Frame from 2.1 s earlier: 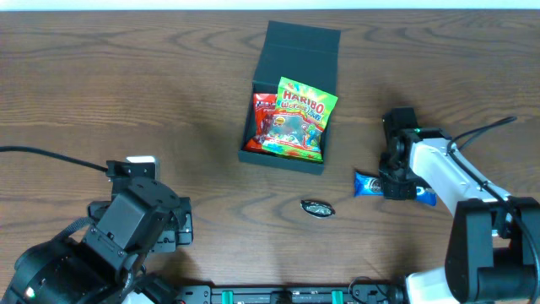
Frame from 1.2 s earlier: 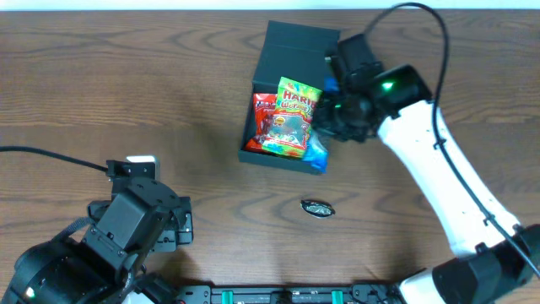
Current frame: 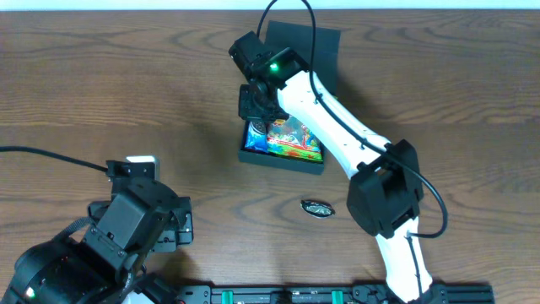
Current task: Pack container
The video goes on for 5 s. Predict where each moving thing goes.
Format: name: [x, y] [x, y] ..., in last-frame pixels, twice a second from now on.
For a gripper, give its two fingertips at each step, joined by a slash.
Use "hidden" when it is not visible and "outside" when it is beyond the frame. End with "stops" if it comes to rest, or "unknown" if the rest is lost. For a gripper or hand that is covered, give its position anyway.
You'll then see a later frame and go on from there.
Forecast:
robot's right gripper: [255, 115]/[259, 115] [255, 120]/[258, 121] [248, 120]/[267, 123] [243, 104]/[287, 110] [284, 180]/[329, 169] [284, 203]/[325, 198] [289, 222]/[328, 206] [306, 219]/[342, 197] [309, 223]/[336, 195] [304, 224]/[330, 196] [304, 225]/[329, 196]

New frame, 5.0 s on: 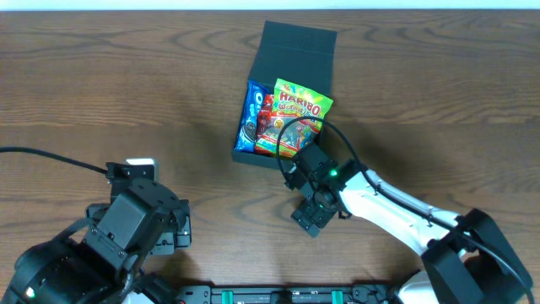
robot's left gripper: [126, 207]/[181, 206] [126, 206]/[182, 205] [127, 206]/[182, 205] [127, 206]/[182, 205] [127, 206]/[182, 205] [127, 206]/[182, 205] [129, 203]/[184, 202] [129, 203]/[184, 201] [129, 203]/[184, 202] [129, 203]/[184, 202] [122, 191]/[177, 184]
robot's right gripper: [304, 225]/[329, 196] [302, 224]/[327, 196] [310, 216]/[321, 204] [315, 213]/[318, 210] [314, 213]/[316, 212] [278, 161]/[279, 161] [274, 131]/[274, 131] [264, 118]/[264, 118] [265, 121]/[268, 123] [241, 109]/[277, 121] [281, 126]/[326, 129]

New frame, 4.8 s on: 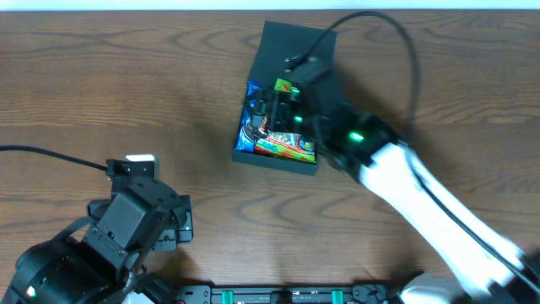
dark green box with hinged lid: [285, 98] [285, 98] [285, 98] [285, 98] [290, 98] [296, 88] [300, 96] [296, 113] [293, 128] [290, 134] [289, 138]
green Haribo bag: [294, 121] [294, 121] [294, 121] [294, 121] [296, 122] [297, 122] [300, 129] [300, 132] [300, 133] hidden hidden
red snack packet: [271, 124] [271, 124] [271, 124] [271, 124] [273, 124] [273, 123] [277, 130] [277, 132] [277, 133] hidden hidden
robot's left gripper: [127, 202]/[182, 200] [143, 146]/[192, 138] [188, 56]/[223, 45] [225, 66]/[250, 53] [267, 70]/[290, 61] [266, 51]/[292, 50] [264, 61]/[291, 69] [253, 57]/[285, 71] [232, 45]/[272, 61] [173, 63]/[229, 78] [96, 180]/[156, 176]
robot's right gripper: [249, 100]/[290, 106] [319, 160]/[368, 162] [334, 186]/[381, 187] [330, 185]/[376, 186] [329, 185]/[375, 186] [334, 187]/[379, 187] [336, 184]/[381, 185] [338, 180]/[384, 181] [337, 179]/[383, 179] [325, 172]/[369, 165] [303, 164]/[346, 150]

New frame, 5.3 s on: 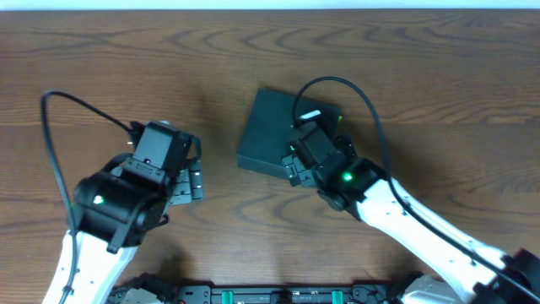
robot's left gripper: [137, 178]/[187, 174] [168, 188]/[212, 186] [183, 180]/[225, 178] [195, 176]/[233, 176] [200, 173]/[237, 173] [207, 167]/[242, 169] [208, 164]/[246, 165] [213, 142]/[251, 143] [213, 142]/[250, 141] [194, 129]/[236, 127] [182, 135]/[220, 130]
robot's right gripper: [293, 159]/[333, 144] [300, 149]/[340, 137] [299, 149]/[339, 137] [298, 149]/[339, 137] [299, 149]/[339, 138] [299, 148]/[339, 138] [299, 148]/[339, 138] [299, 148]/[339, 138] [299, 149]/[339, 139] [329, 152]/[375, 150] [355, 137]/[396, 148]

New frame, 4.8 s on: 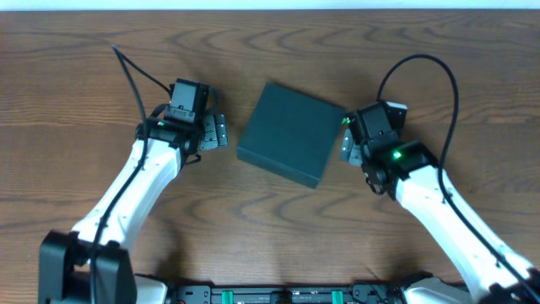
dark green box with hinged lid: [292, 134] [292, 134] [289, 131] [283, 130] [268, 129] [262, 129] stops
robot's left gripper: [178, 134]/[217, 129] [186, 137]/[223, 133] [200, 147]/[236, 143] [195, 157]/[232, 151] [172, 161]/[210, 153] [172, 161]/[210, 154] [174, 163]/[212, 155] [176, 155]/[215, 146] [146, 171]/[193, 165] [124, 229]/[171, 220] [122, 245]/[170, 235]
robot's right gripper: [356, 141]/[399, 151] [347, 140]/[386, 150] [345, 125]/[383, 137] [334, 116]/[370, 129] [309, 116]/[346, 125] [309, 116]/[346, 125] [308, 114]/[346, 123] [306, 119]/[345, 126] [344, 149]/[392, 150] [391, 200]/[441, 194] [390, 217]/[440, 211]

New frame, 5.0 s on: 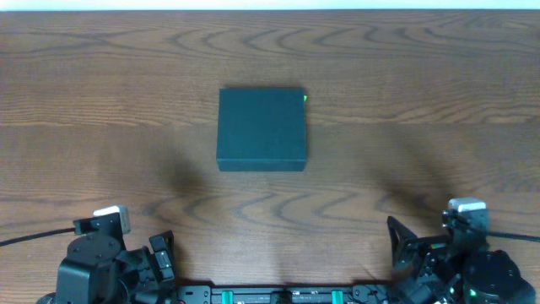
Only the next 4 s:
robot's left gripper: [122, 245]/[170, 235] [122, 245]/[169, 235] [122, 245]/[170, 235] [122, 245]/[170, 235] [122, 245]/[169, 235] [128, 204]/[178, 211] [154, 224]/[195, 231] [152, 228]/[193, 233] [151, 228]/[193, 233]
robot's right gripper: [390, 217]/[440, 211] [373, 220]/[419, 208] [372, 224]/[414, 220] stops

